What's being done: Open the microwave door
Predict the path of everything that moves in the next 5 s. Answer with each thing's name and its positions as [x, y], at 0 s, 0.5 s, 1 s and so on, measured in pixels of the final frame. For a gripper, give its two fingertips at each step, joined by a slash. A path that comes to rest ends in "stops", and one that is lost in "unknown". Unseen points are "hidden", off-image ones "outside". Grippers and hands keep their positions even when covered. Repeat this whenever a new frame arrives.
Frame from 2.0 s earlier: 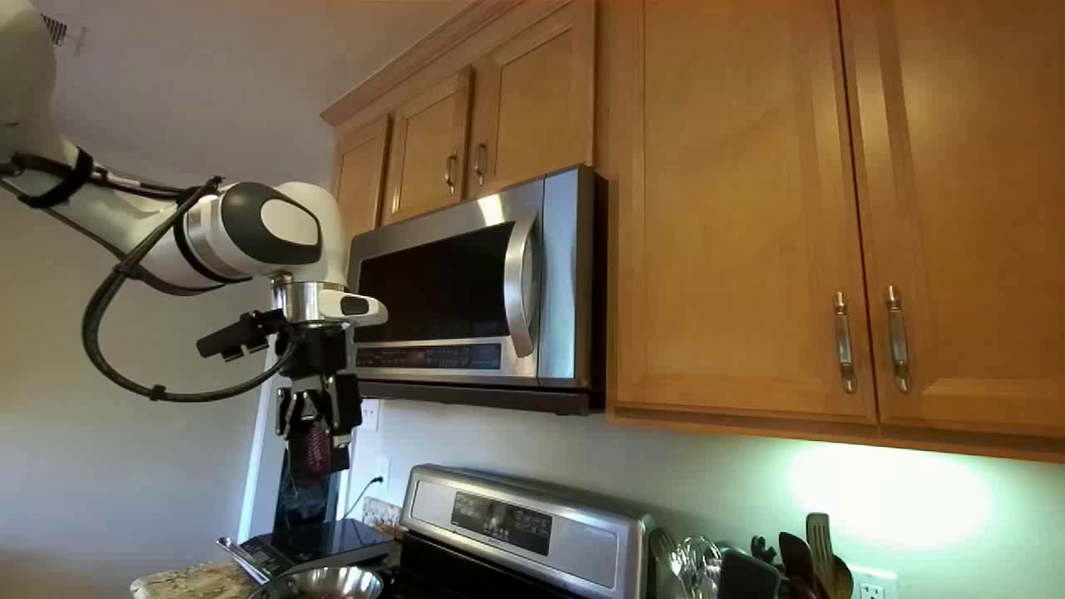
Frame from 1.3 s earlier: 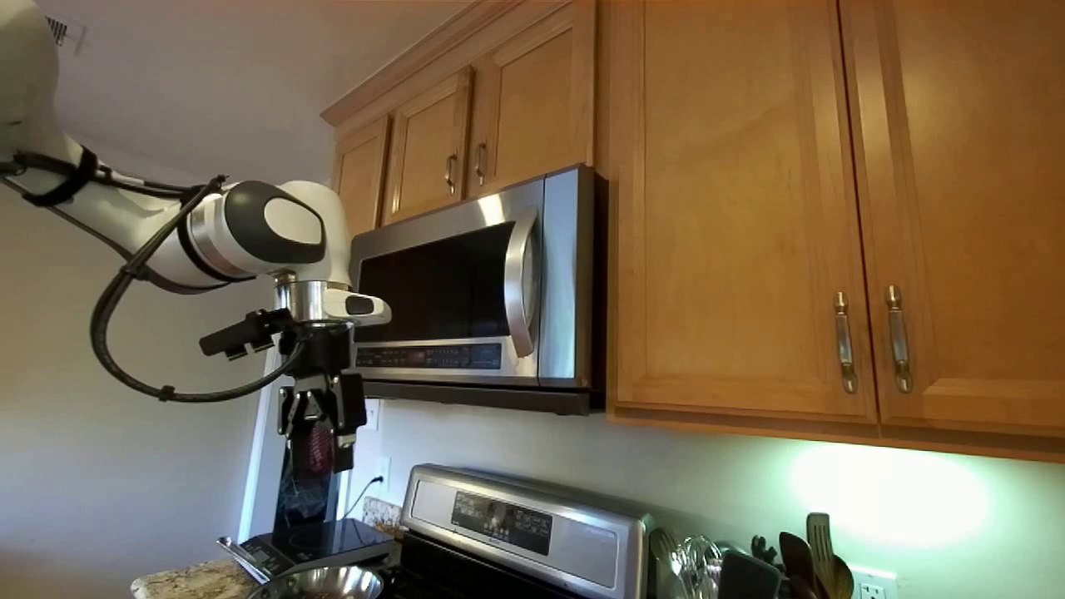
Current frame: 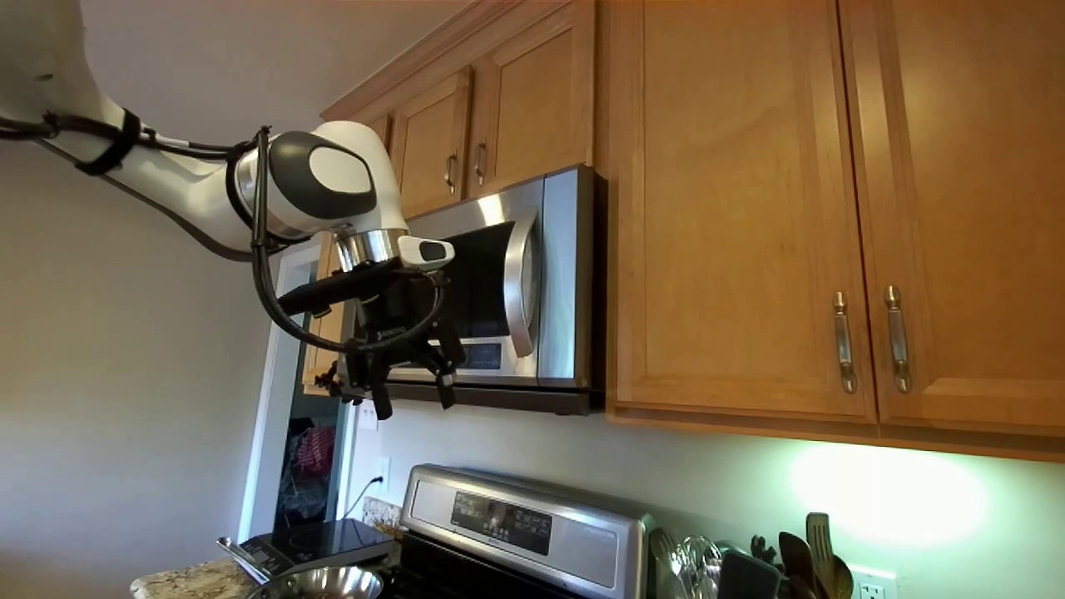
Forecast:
gripper: [449, 406]/[390, 417] [466, 401]/[410, 411] [513, 357]/[460, 368] [534, 330]/[487, 338] [543, 319]/[498, 326] [541, 316]/[501, 320] [530, 319]/[511, 320] [530, 319]/[512, 321] [528, 317]/[512, 322] [526, 317]/[511, 323] [520, 317]/[505, 323]

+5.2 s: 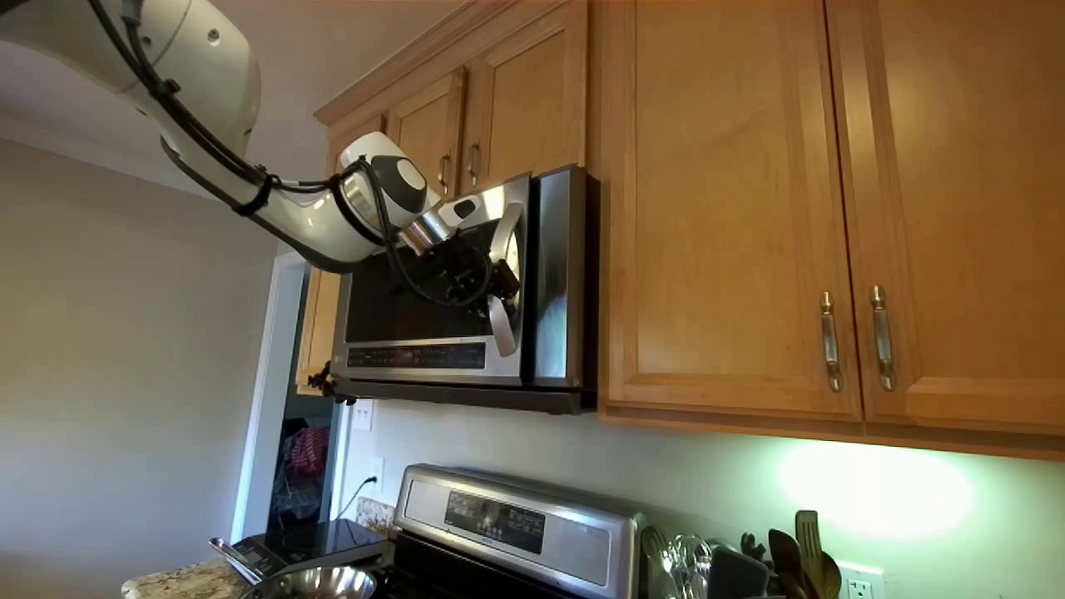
stainless steel microwave door: [428, 291] [409, 289] [393, 286] [391, 286] [389, 286] [388, 286] [388, 286] [388, 286] [385, 286] [380, 284] [362, 282]
gripper: [515, 317]/[500, 323] [464, 309]/[451, 316] [418, 327]/[393, 346] [393, 324]/[361, 351] [395, 291]/[364, 323] [476, 277]/[432, 309] [552, 324]/[498, 341] [540, 340]/[486, 351] [537, 339]/[483, 349] [510, 342]/[457, 350] [476, 344]/[423, 353]

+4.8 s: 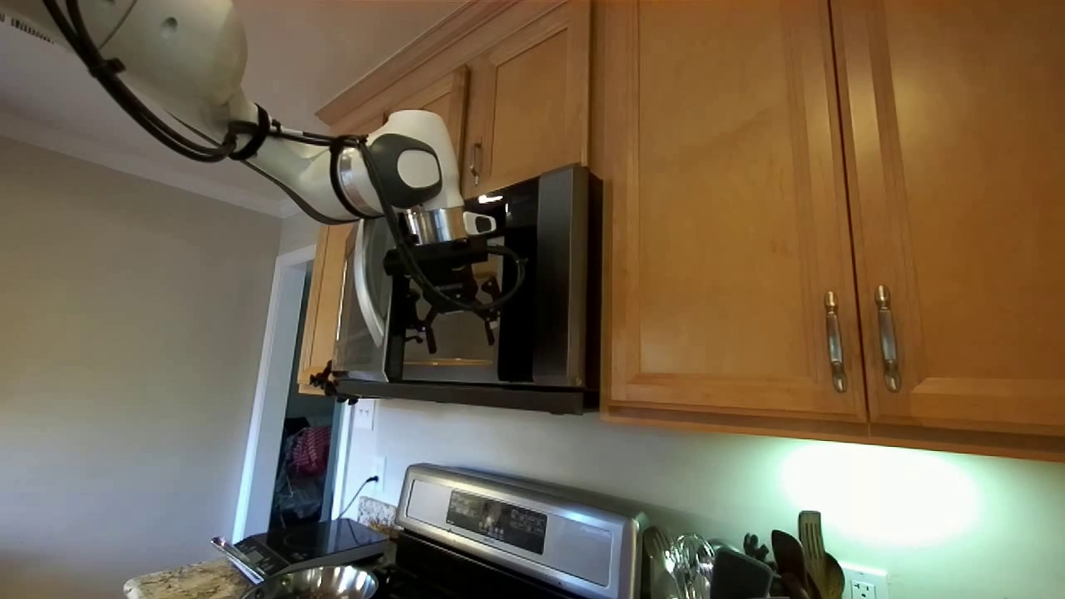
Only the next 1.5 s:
stainless steel microwave door: [369, 283] [352, 281] [343, 280] [340, 280]
gripper: [491, 344]/[438, 353] [466, 345]/[411, 353] [471, 343]/[413, 349] [506, 368]/[445, 369]

